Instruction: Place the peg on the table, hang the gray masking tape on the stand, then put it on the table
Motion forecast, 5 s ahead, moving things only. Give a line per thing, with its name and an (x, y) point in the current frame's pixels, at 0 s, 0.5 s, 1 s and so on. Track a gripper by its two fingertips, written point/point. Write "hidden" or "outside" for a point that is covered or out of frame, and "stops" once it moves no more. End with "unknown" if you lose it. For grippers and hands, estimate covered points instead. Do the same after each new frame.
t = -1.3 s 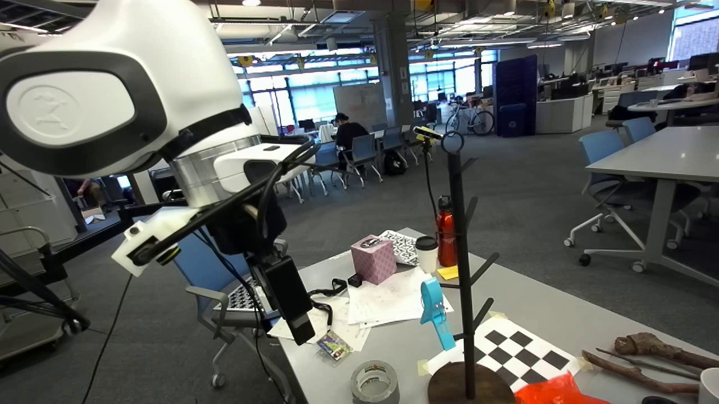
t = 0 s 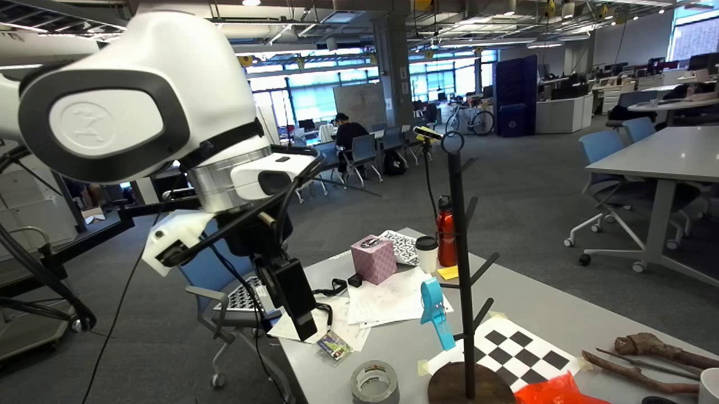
gripper: (309, 334)/(284, 306) (354, 321)/(326, 296) (372, 320)/(344, 295) (375, 319)/(346, 294) (389, 317)/(360, 293) (403, 316)/(376, 291) (418, 323)/(389, 298) (434, 330)/(403, 304) (437, 330)/(406, 304) (443, 326)/(411, 302) (449, 326)/(417, 301)

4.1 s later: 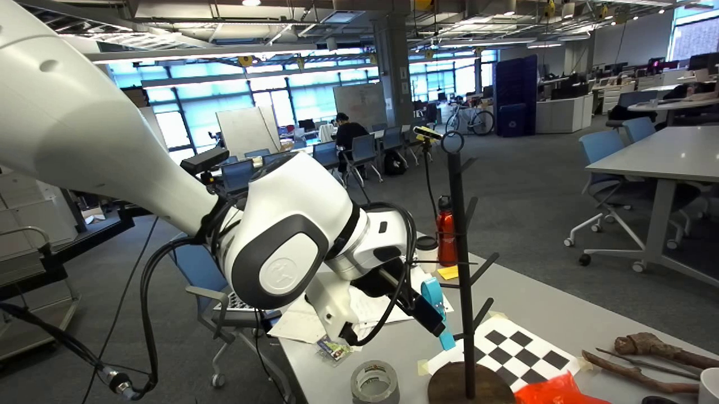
large blue peg: (436, 312) (436, 312) (439, 314) (443, 316) (446, 312) (445, 307) (433, 310) (423, 307) (416, 301) (409, 316) (420, 357)
gripper: (438, 329)/(407, 304) (444, 326)/(413, 301) (451, 326)/(419, 301) (453, 324)/(431, 308) (455, 318)/(434, 303) (454, 312)/(433, 297) (445, 316)/(424, 302) (429, 317)/(409, 303) (426, 306)/(406, 294) (418, 313)/(398, 300) (436, 389)/(415, 366)

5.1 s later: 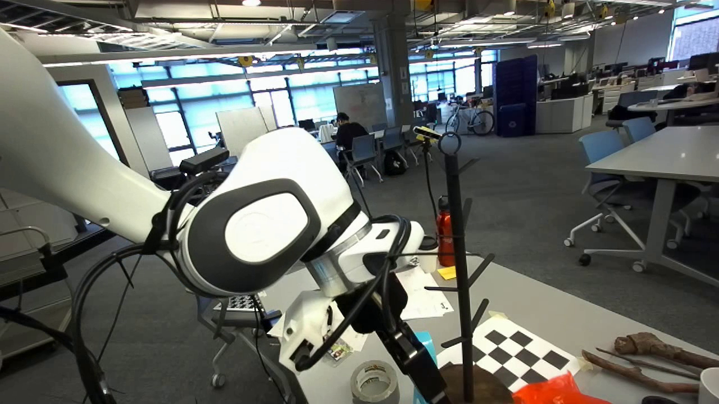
large blue peg: (425, 369) (459, 395) hidden hidden hidden hidden hidden hidden hidden hidden hidden
gripper: outside/(423, 381) outside outside outside outside outside outside outside outside/(400, 376) (410, 397)/(384, 360) (402, 395)/(378, 359)

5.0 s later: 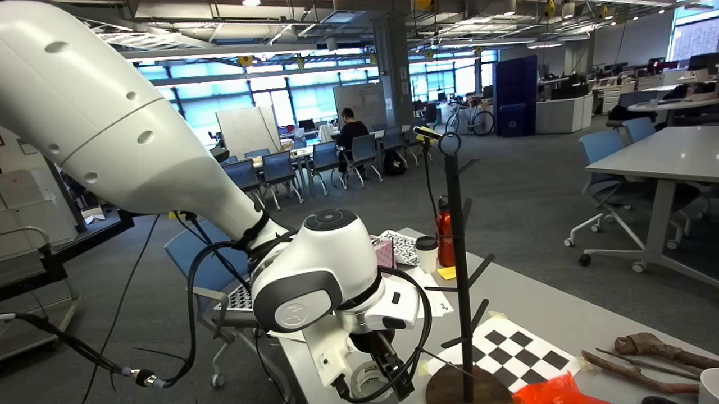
gripper: (402, 395)/(378, 359) (403, 395)/(378, 360) (397, 398)/(376, 363) outside/(370, 376) outside/(364, 382) outside/(372, 382) outside/(381, 395) outside outside outside outside

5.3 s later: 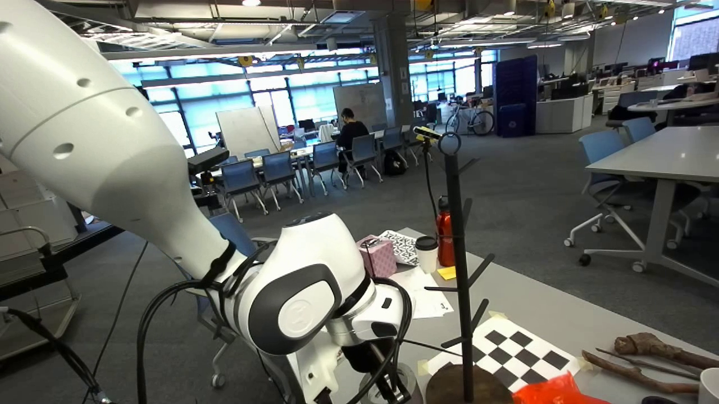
gray tape roll: (391, 395) (379, 381) (386, 384) (395, 388) (401, 374) (407, 357) (412, 339) (415, 330) (422, 345) (422, 341) (433, 348)
gripper: outside (394, 402)/(389, 396) outside/(388, 400) outside outside outside/(422, 403) (417, 371)/(415, 361) (421, 360)/(419, 350) (426, 378)/(424, 367) (428, 368)/(425, 358) (436, 361)/(433, 351)

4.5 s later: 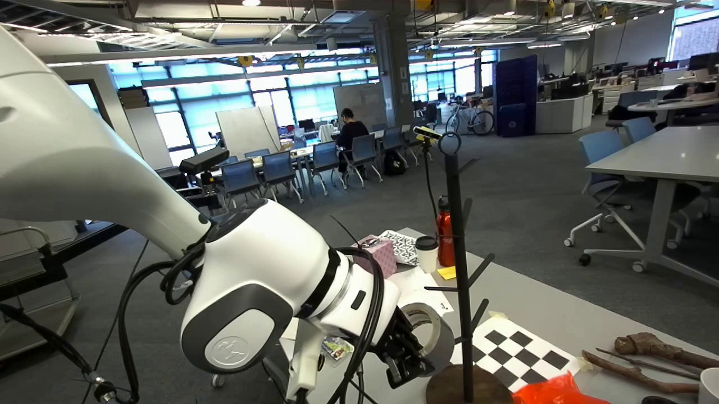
gray tape roll: (421, 340) (432, 347) (443, 354) (451, 360) stops
gripper: (427, 368)/(425, 358) (435, 360)/(432, 351) (458, 386)/(454, 375) outside/(460, 369) outside/(464, 372) outside/(471, 379) outside/(449, 369) (444, 398)/(421, 344) (424, 356)/(401, 314) (412, 331)/(389, 297) (405, 318)/(382, 287)

